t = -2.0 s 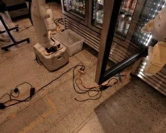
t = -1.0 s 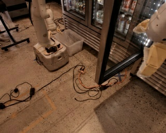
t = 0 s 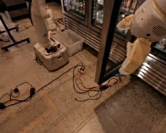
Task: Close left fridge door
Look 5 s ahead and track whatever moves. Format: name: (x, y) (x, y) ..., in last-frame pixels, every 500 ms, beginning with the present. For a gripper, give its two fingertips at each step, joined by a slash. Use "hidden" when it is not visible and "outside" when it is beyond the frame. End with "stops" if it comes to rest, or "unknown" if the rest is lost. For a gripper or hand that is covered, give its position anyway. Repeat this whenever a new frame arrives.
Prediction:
right gripper: (121, 72)/(117, 26) (111, 65)/(116, 24) (102, 58)/(114, 21) (89, 54)/(107, 20) (69, 48)/(89, 18) (67, 46)/(87, 16) (58, 39)/(79, 12) (56, 37)/(77, 11) (54, 34)/(75, 10) (52, 33)/(74, 10) (51, 34)/(74, 11)

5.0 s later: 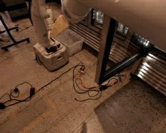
right gripper: (51, 34)/(74, 11) (49, 34)/(73, 11) (51, 33)/(75, 12) (54, 32)/(77, 13) (58, 32)/(80, 14) (60, 29)/(83, 13) (62, 27)/(85, 12) (65, 25)/(88, 11) (70, 24)/(92, 11) (74, 23)/(96, 10) (77, 23)/(99, 10)

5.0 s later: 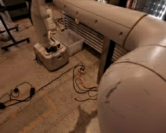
steel-framed glass fridge door: (129, 35) (129, 35) (130, 35) (128, 36) (124, 37) (128, 36) (147, 32) (147, 33) (135, 32) (136, 32) (136, 31)
right gripper: (77, 23)/(99, 10) (88, 16)/(107, 8) (96, 14)/(110, 10) (106, 12)/(113, 13) (126, 10)/(119, 15) (133, 10)/(127, 18) (115, 18)/(139, 22) (117, 19)/(144, 25) (119, 19)/(145, 27) (119, 20)/(145, 27) (119, 20)/(144, 27)
left gripper: (49, 38)/(63, 34) (49, 38)/(63, 34) (49, 38)/(63, 34) (46, 39)/(59, 34) (34, 42)/(48, 36) (27, 44)/(41, 37) (27, 44)/(41, 37) (27, 44)/(41, 37) (1, 53)/(15, 43) stops

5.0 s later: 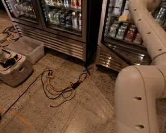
steel-framed glass fridge door: (136, 31) (137, 31) (136, 31) (135, 32) (134, 33) (134, 33) (135, 32) (135, 32) (135, 32) (118, 28) (117, 29)
right gripper: (119, 20)/(144, 27) (118, 21)/(142, 25) (118, 22)/(140, 24) (119, 21)/(139, 24) (120, 21)/(137, 24) (121, 20)/(136, 23) (122, 20)/(136, 23) (122, 20)/(135, 24) (123, 21)/(136, 24) (124, 21)/(136, 25) (127, 23)/(135, 28)

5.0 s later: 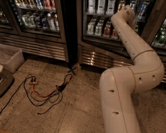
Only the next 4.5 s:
steel-framed glass fridge door: (117, 29) (117, 29) (117, 29) (118, 29) (118, 30) (119, 30) stops
right gripper: (127, 23)/(135, 28) (140, 28)/(129, 33) (138, 29)/(128, 36) (138, 31)/(128, 37) (138, 33)/(128, 38) (139, 34)/(129, 39) (140, 35)/(130, 39) (140, 35)/(130, 39) (141, 35)/(131, 39) (141, 35)/(132, 39)

